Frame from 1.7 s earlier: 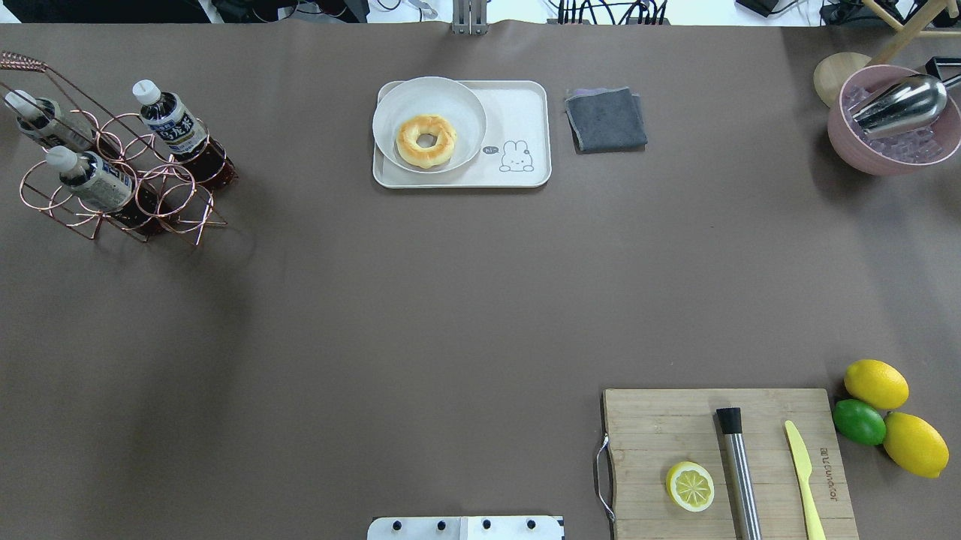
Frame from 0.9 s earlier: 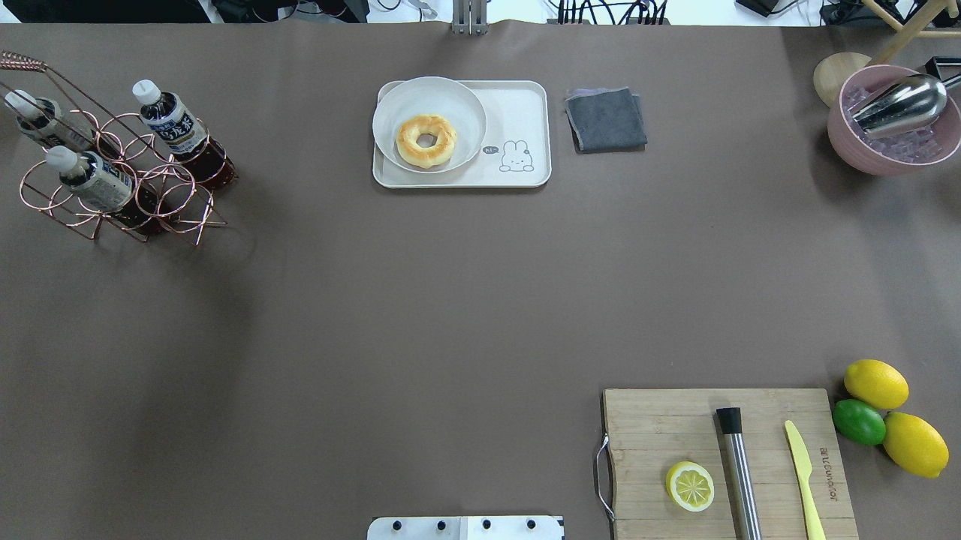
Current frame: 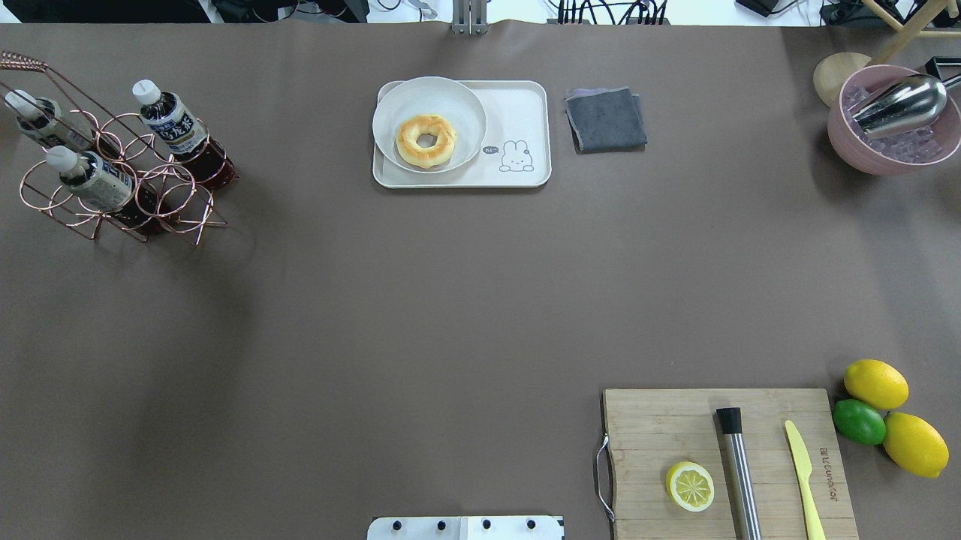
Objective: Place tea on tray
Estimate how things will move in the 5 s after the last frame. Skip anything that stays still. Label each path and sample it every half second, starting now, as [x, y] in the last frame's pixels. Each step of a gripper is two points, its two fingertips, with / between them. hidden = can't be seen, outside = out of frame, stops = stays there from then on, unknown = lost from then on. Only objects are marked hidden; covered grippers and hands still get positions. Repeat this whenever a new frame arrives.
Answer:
robot's left gripper: outside outside outside outside outside outside outside outside/[20, 194] outside/[34, 188] [15, 171]/[74, 184] [39, 175]/[88, 185]

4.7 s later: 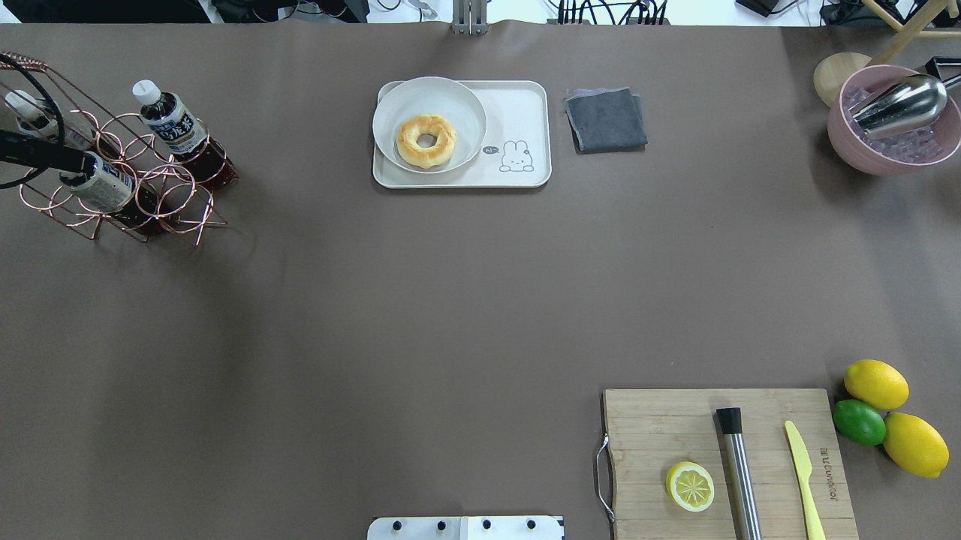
tea bottle with white cap: [114, 192] [112, 190] [110, 187] [91, 168] [54, 139] [30, 143] [94, 197] [194, 206] [324, 227] [389, 245] [427, 261]
robot's left gripper: [27, 171]/[85, 184] [54, 178]/[83, 185] [56, 178]/[76, 183] [32, 151]/[53, 156] outside outside [11, 163]/[37, 169] [131, 169]/[161, 174] [289, 192]/[319, 194] [393, 239]/[420, 241] [433, 262]/[458, 264]

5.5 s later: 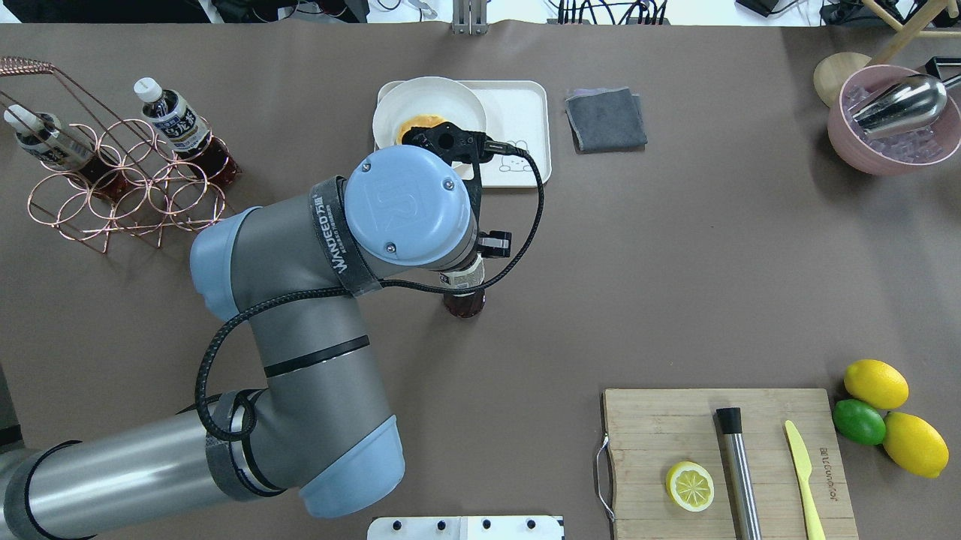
robot's left gripper: [440, 266]/[464, 268] [417, 255]/[483, 263] [370, 211]/[443, 223] [277, 199]/[346, 208] [203, 179]/[272, 189] [10, 178]/[85, 194] outside outside outside stops
robot's right gripper: outside outside outside outside outside [946, 114]/outside [796, 117]/[859, 125] [639, 122]/[710, 131] [517, 181]/[593, 188] [458, 234]/[533, 236] [438, 245]/[509, 245]

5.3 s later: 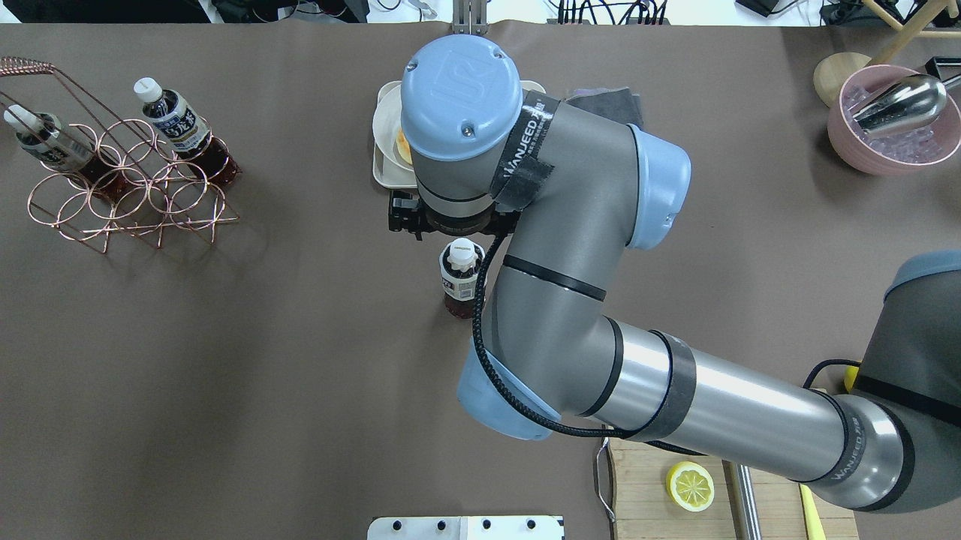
tea bottle with white cap: [464, 278] [464, 278] [464, 278] [465, 276] [467, 274] [480, 226] [502, 157] [515, 131] [528, 105] stops
robot's right gripper: [419, 238]/[490, 240] [418, 237]/[482, 239] [429, 242]/[489, 244] [449, 247]/[472, 247] [450, 241]/[474, 242] [468, 189]/[492, 191] [488, 105]/[511, 107] [511, 49]/[532, 51] [521, 49]/[542, 51] stops

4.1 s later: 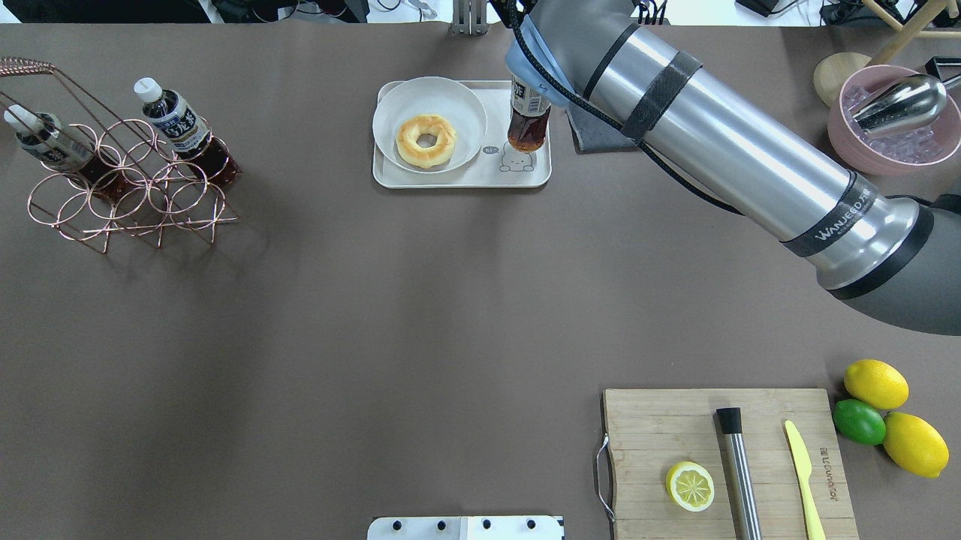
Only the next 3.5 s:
robot's right gripper: [522, 49]/[542, 51] [521, 49]/[541, 51] [519, 55]/[539, 57] [520, 58]/[540, 60] [505, 51]/[559, 56] [513, 29]/[578, 38] [633, 108]/[706, 107] [853, 154]/[925, 131]

